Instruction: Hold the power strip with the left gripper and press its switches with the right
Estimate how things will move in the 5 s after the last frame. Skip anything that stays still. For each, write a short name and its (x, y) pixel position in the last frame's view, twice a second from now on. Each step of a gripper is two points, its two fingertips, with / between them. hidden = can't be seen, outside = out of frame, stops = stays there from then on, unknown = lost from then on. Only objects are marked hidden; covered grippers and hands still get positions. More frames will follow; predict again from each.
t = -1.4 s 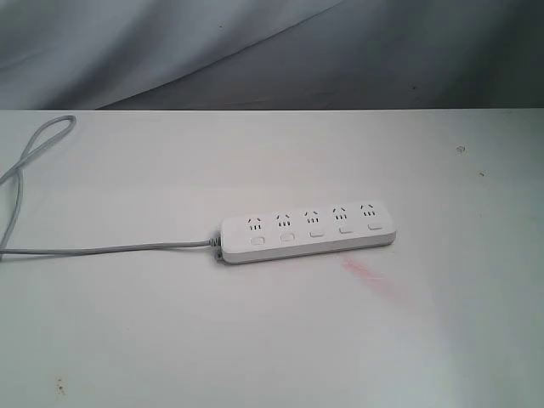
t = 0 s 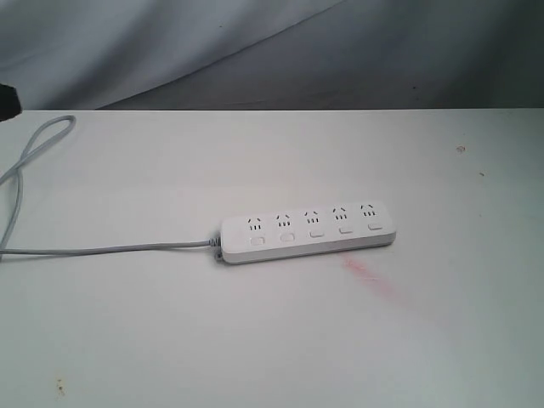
robot's left gripper: (57, 98)/(57, 98) (153, 146)/(153, 146) (200, 167)/(200, 167) (251, 216)/(251, 216) (264, 232)/(264, 232) (280, 239)/(280, 239) (275, 238)/(275, 238) stops
robot's right gripper: outside (508, 104)/(508, 104) (458, 160)/(458, 160) (405, 178)/(405, 178) (383, 207)/(383, 207) (374, 198)/(374, 198) (373, 205)/(373, 205) (369, 222)/(369, 222) (373, 226)/(373, 226) (368, 229)/(368, 229) (367, 223)/(367, 223)

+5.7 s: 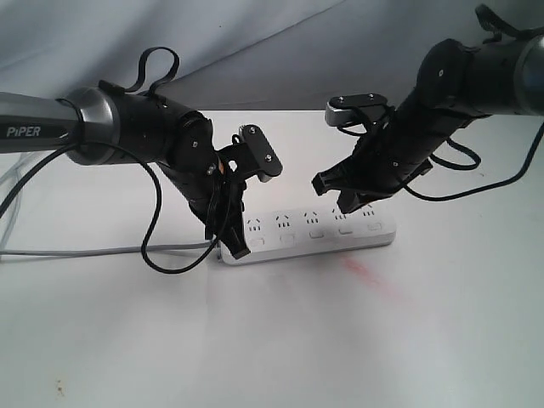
robot's right gripper: (341, 205)/(341, 205) (342, 230)/(342, 230) (339, 232)/(339, 232) (322, 211)/(322, 211) (315, 228)/(315, 228) (316, 234)/(316, 234) (310, 250)/(310, 250) (313, 239)/(313, 239) (310, 223)/(310, 223) (312, 230)/(312, 230) (313, 229)/(313, 229)

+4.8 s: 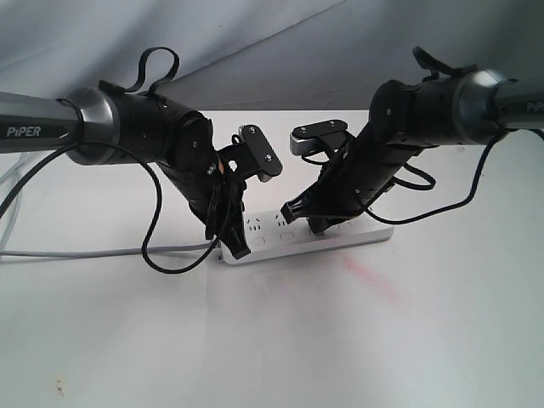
robot's left gripper: (274, 239)/(274, 239) (274, 239)/(274, 239) (274, 239)/(274, 239) (274, 239)/(274, 239) (274, 240)/(274, 240) (274, 199)/(274, 199) (238, 132)/(238, 132) (154, 145)/(154, 145) (66, 161)/(66, 161) outside outside
robot's right gripper: (313, 229)/(313, 229) (315, 234)/(315, 234) (316, 235)/(316, 235) (314, 237)/(314, 237) (350, 170)/(350, 170) (477, 159)/(477, 159) outside outside outside outside outside

